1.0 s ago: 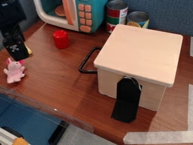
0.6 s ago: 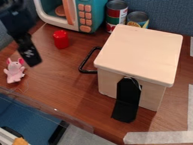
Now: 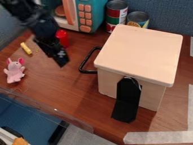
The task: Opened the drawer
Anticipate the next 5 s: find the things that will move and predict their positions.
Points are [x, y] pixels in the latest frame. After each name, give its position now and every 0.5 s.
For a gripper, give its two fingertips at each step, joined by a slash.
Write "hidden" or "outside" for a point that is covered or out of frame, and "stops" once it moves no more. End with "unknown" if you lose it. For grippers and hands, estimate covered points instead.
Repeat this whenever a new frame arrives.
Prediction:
wooden drawer with red front and black handle: [125, 67] [125, 67] [125, 67] [125, 67] [125, 67] [123, 66] [113, 63] [105, 62] [101, 61] [94, 61] [78, 59]
black robot gripper: [65, 65]/[51, 56] [83, 63]/[67, 56] [88, 61]/[72, 55] [91, 64]/[77, 58] [93, 66]/[83, 62] [87, 60]/[82, 60] [75, 55]/[71, 55] [67, 51]/[63, 51] [63, 50]/[59, 50] [55, 52]/[51, 52] [38, 52]/[34, 53]

